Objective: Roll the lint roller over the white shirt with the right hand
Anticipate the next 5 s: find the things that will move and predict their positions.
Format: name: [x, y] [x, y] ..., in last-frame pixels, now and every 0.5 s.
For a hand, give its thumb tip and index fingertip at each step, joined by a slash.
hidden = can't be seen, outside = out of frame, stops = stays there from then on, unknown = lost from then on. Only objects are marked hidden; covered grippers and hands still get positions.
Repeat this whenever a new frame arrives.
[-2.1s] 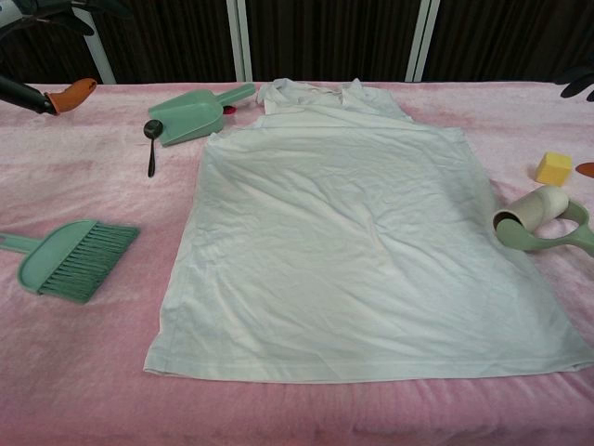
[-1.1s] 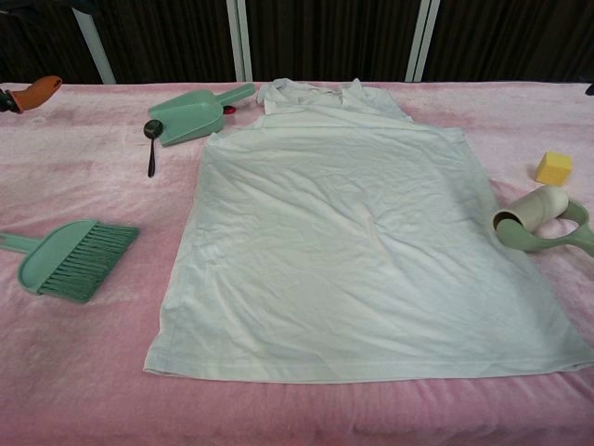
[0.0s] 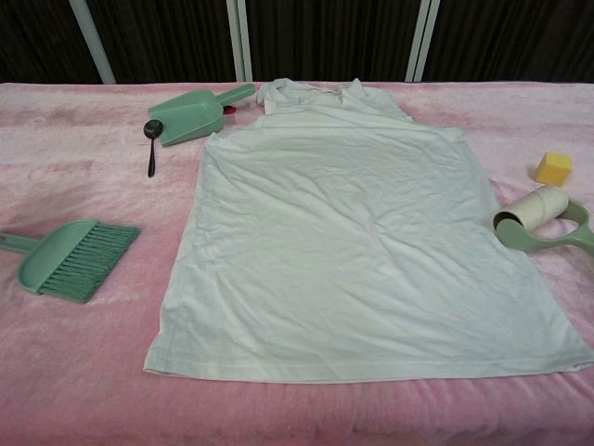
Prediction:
green lint roller: [562, 226] [562, 226] [562, 226] [562, 226] [562, 226] [563, 225] [567, 216] [553, 205] [511, 202] [465, 225] [431, 235]
right robot hand: outside outside outside outside outside [588, 260]/[592, 232] [588, 250]/[592, 222] [577, 232]/[580, 208] [545, 216]/[545, 199] [494, 231]/[488, 213] [457, 240]/[450, 222]

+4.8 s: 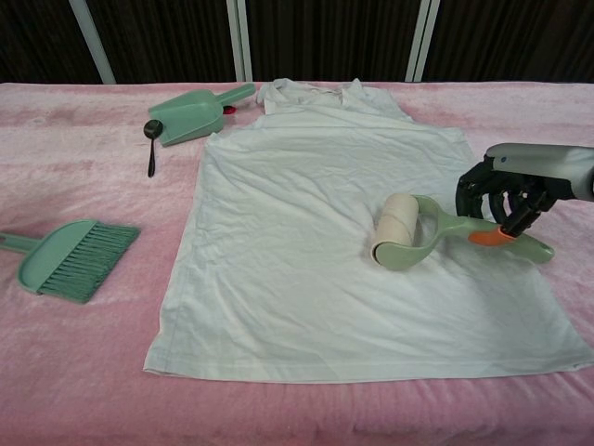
green lint roller: [444, 234] [413, 237] [359, 239] [349, 237] [376, 232] [437, 228] [482, 230] [447, 229] [387, 235] [356, 237] [405, 236]
right robot hand: [470, 238]/[463, 220] [439, 244]/[431, 226] [386, 245]/[376, 227] [378, 243]/[369, 224] [406, 237]/[395, 217] [465, 231]/[451, 210] [510, 231]/[495, 211] [469, 230]/[454, 210] [410, 238]/[394, 217] [381, 240]/[366, 218] [429, 238]/[413, 217]

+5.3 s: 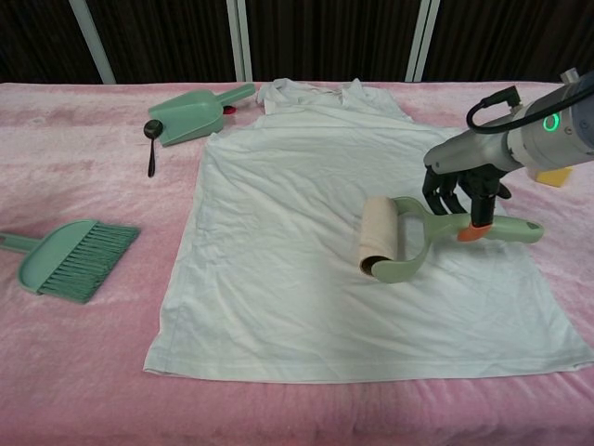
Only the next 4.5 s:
green lint roller: [434, 235] [485, 229] [511, 210] [563, 189] [592, 194] [592, 211] [592, 217] [592, 227] stops
right robot hand: [459, 237]/[441, 216] [512, 230]/[493, 208] [536, 212]/[517, 191] outside outside outside outside outside outside outside

